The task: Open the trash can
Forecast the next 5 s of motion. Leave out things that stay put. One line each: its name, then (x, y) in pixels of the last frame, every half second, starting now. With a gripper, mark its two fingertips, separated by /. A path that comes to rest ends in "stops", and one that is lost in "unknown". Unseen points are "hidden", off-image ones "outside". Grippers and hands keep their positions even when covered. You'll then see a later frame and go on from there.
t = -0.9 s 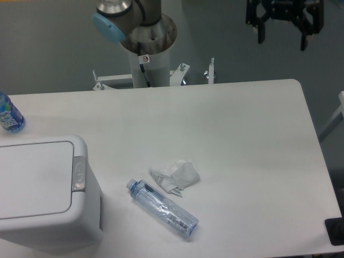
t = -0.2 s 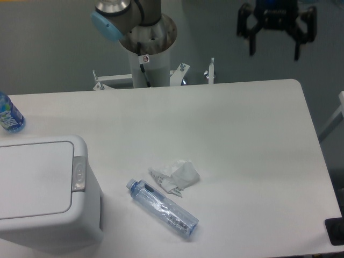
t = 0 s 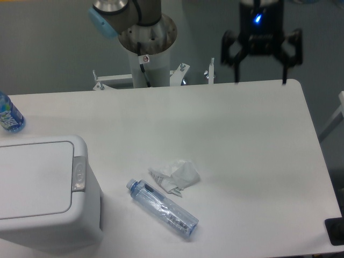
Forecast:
gripper: (284, 80)/(240, 78) (241, 127)/(197, 132) (191, 156)/(148, 158) (166, 172)/(124, 174) (155, 174)/(112, 175) (141, 174)/(97, 175) (131, 175)/(88, 174) (127, 174)/(84, 174) stops

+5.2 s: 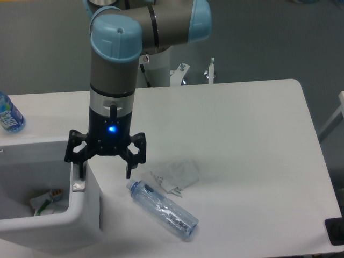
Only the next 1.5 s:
gripper: (126, 177)/(84, 176) (136, 173)/(89, 173) (225, 139)/(176, 150) (265, 120)/(219, 126)

